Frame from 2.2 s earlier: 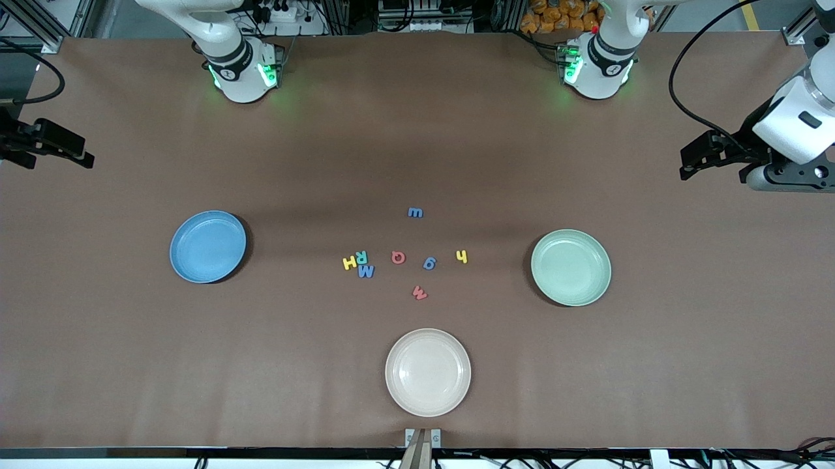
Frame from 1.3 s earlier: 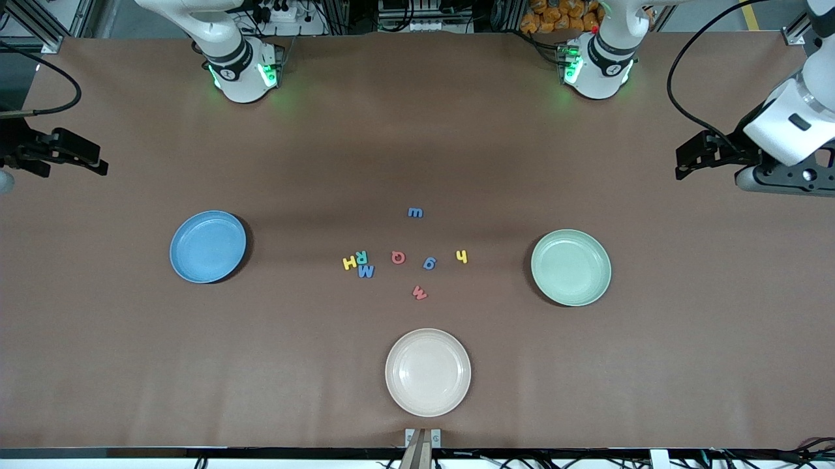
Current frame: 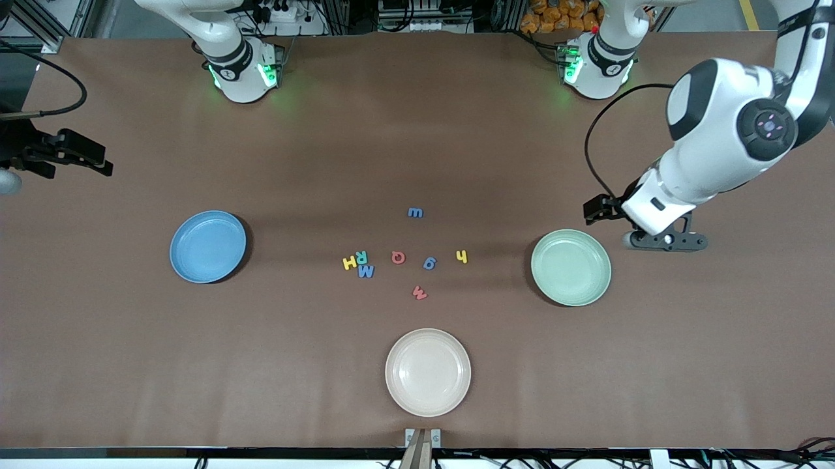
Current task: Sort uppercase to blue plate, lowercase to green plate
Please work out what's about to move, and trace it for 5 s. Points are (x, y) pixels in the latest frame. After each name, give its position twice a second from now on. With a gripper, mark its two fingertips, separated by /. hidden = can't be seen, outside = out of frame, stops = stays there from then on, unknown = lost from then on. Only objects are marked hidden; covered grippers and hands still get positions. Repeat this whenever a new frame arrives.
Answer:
robot's left gripper: (588, 222)/(631, 224) (540, 237)/(581, 235) (485, 248)/(523, 244) (457, 249)/(493, 244) (440, 249)/(474, 247) (445, 255)/(478, 253) (449, 259)/(482, 256) (447, 257)/(480, 254) (451, 257)/(467, 256) (458, 260)/(468, 259) (511, 271)/(521, 269)
robot's right gripper: (58, 174)/(111, 171) (71, 181)/(123, 177) (121, 202)/(169, 199) (214, 223)/(257, 224) (290, 246)/(330, 250) (319, 259)/(356, 264) (340, 259)/(374, 263) (350, 262)/(380, 268) (354, 269)/(379, 273) stops

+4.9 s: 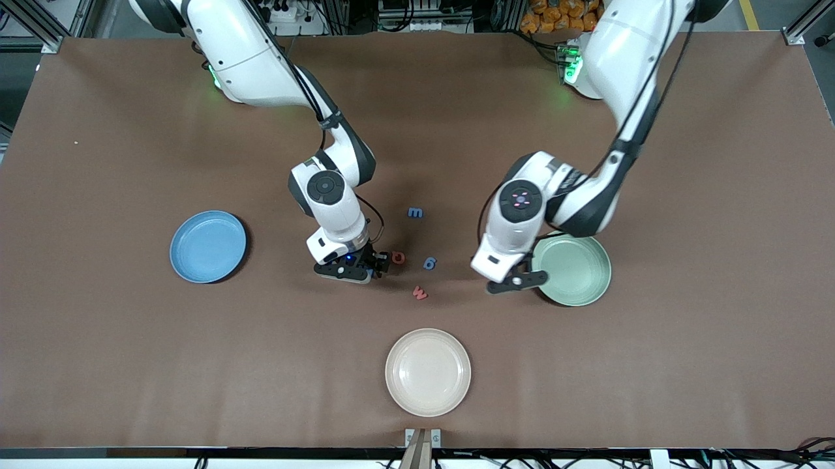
robot's left gripper: (494, 271)/(504, 269) (554, 271)/(564, 269) (577, 270)/(588, 269) (562, 266)/(597, 263) stops

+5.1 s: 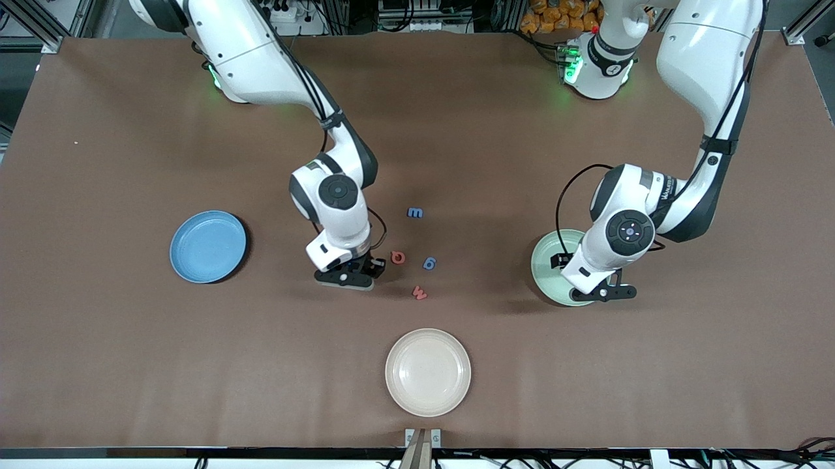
robot's left gripper: (562, 266)/(600, 263) (562, 267)/(600, 263) (542, 265)/(579, 262) (492, 263)/(528, 255) (448, 266)/(482, 257) (421, 263)/(454, 252) (417, 272)/(450, 261) (416, 270)/(450, 263) (417, 268)/(450, 263) stops
robot's right gripper: (352, 280)/(365, 281) (303, 292)/(318, 293) (254, 285)/(271, 285) (212, 260)/(228, 259) (182, 240)/(198, 238) (176, 241)/(191, 239) (189, 251)/(204, 249) (194, 252)/(210, 251) (194, 251)/(227, 249) (237, 251)/(271, 252) (277, 256)/(309, 259)

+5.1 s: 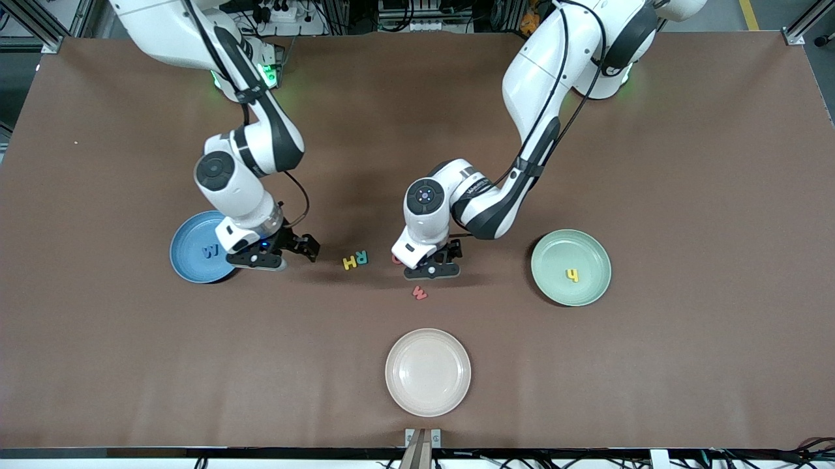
robot's left gripper: (414, 262)/(447, 259) (415, 262)/(448, 262) (415, 262)/(449, 263) (423, 263)/(436, 263) (425, 263)/(435, 263) (451, 272)/(461, 271) (484, 277)/(494, 275) (527, 270)/(537, 269) (561, 268)/(571, 267) (555, 263)/(579, 262) (552, 262)/(588, 260)
robot's right gripper: (280, 256)/(312, 259) (305, 256)/(337, 257) (325, 254)/(355, 253) (330, 258)/(355, 258) (330, 259)/(354, 258) (330, 260)/(353, 259) (327, 264)/(352, 262) (322, 270)/(347, 268) stops

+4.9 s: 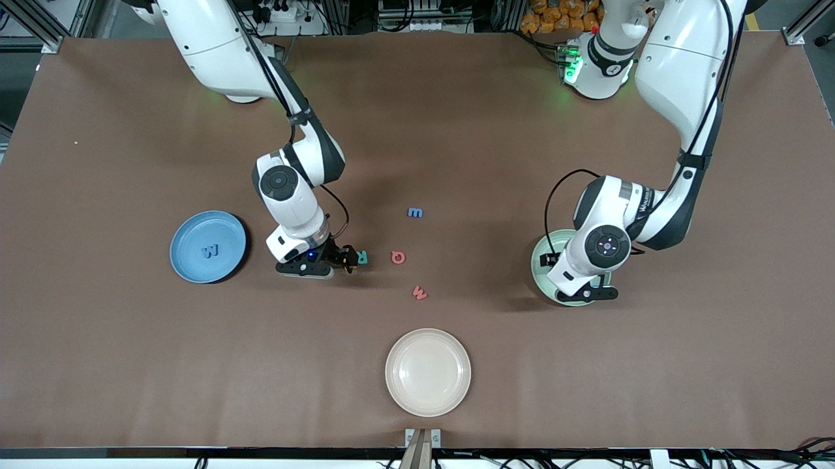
robot's left gripper: (551, 263)/(588, 260) (559, 263)/(595, 261) (561, 263)/(597, 260) (564, 259)/(600, 258) (570, 257)/(605, 256) (569, 257)/(605, 256) (569, 257)/(605, 256) (569, 257)/(605, 256) (569, 257)/(605, 256) (569, 257)/(605, 257) (540, 252)/(576, 250)
robot's right gripper: (316, 269)/(349, 270) (320, 263)/(349, 274) (326, 256)/(348, 276) (335, 248)/(351, 274) (337, 243)/(350, 273) (338, 246)/(350, 274) (341, 251)/(351, 274) (343, 253)/(351, 271) (344, 256)/(350, 268) (344, 257)/(350, 267) (332, 257)/(340, 266)

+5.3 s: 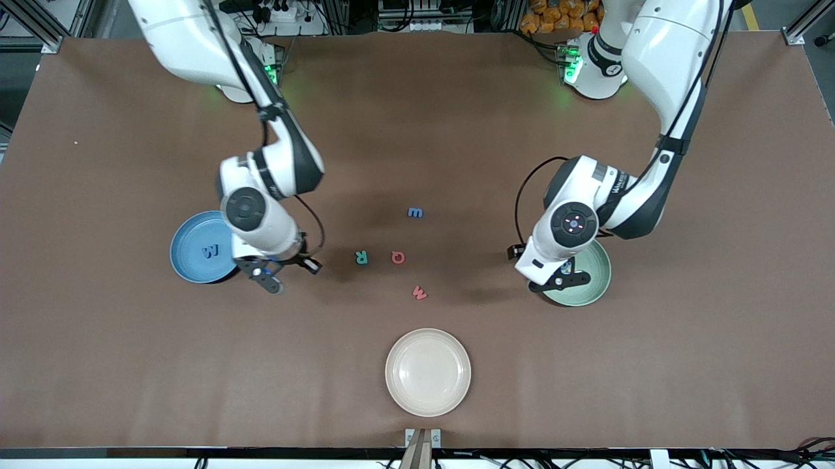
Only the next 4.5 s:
robot's left gripper: (519, 256)/(555, 249) (490, 271)/(521, 252) (454, 297)/(479, 272) (429, 306)/(451, 281) (433, 321)/(445, 290) (432, 324)/(425, 289) (438, 326)/(418, 293) (419, 305)/(401, 275) (434, 302)/(416, 272) (439, 302)/(422, 271)
robot's right gripper: (300, 259)/(310, 266) (237, 249)/(249, 253) (200, 246)/(213, 248) (197, 245)/(209, 247) (198, 244)/(211, 246) (202, 242)/(217, 246) (208, 240)/(225, 247) (213, 240)/(230, 249) (250, 240)/(266, 250) (267, 245)/(281, 256)

